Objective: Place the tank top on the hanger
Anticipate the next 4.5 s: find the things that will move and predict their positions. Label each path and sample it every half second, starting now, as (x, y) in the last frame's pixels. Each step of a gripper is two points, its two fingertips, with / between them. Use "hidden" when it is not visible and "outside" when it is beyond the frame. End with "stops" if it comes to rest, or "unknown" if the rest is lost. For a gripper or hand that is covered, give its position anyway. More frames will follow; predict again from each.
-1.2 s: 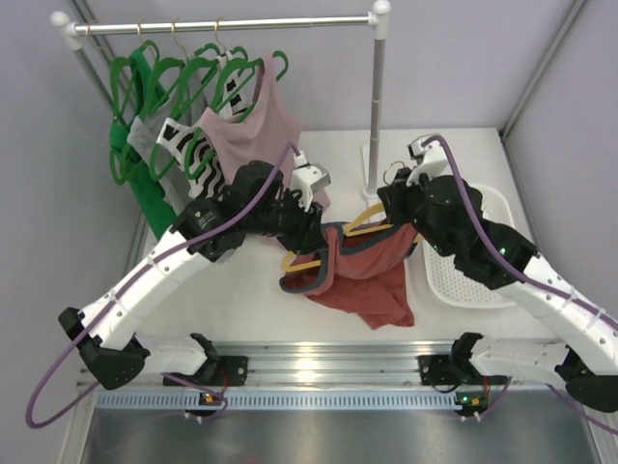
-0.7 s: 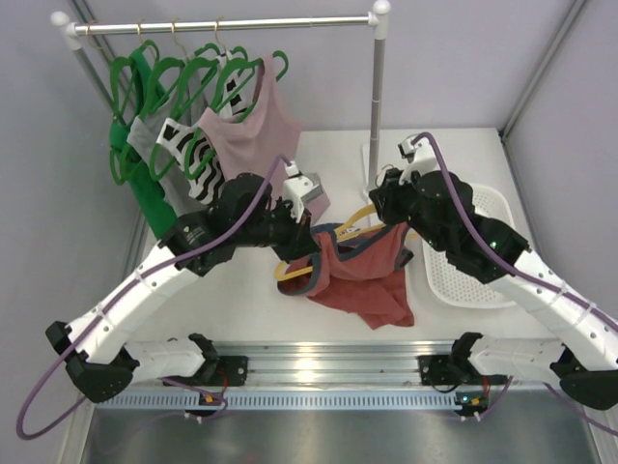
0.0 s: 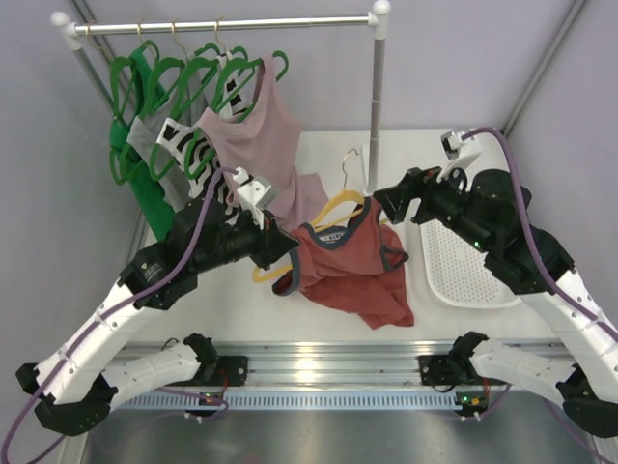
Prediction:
red tank top: (350, 261) (335, 238) (309, 200) (297, 188) (304, 198) (303, 188) stops
yellow hanger: (326, 225) (303, 185) (276, 123) (273, 110) (283, 117) (276, 95) (273, 99) (269, 104) stops
robot's left gripper: (297, 240)/(298, 241) (272, 224)/(273, 225) (219, 124)/(221, 124) (251, 161)/(253, 162) (259, 142)/(261, 142) (254, 115)/(256, 115) (257, 123)/(259, 123) (242, 127)/(254, 126) (222, 157)/(235, 159) (225, 233)/(236, 236)
robot's right gripper: (376, 192)/(405, 183) (382, 176)/(416, 166) (388, 156)/(424, 147) (390, 163)/(426, 154) (385, 172)/(420, 163) (385, 173)/(421, 164) (385, 177)/(420, 167) (382, 181)/(418, 172) (382, 206)/(417, 197) (395, 234)/(430, 228)

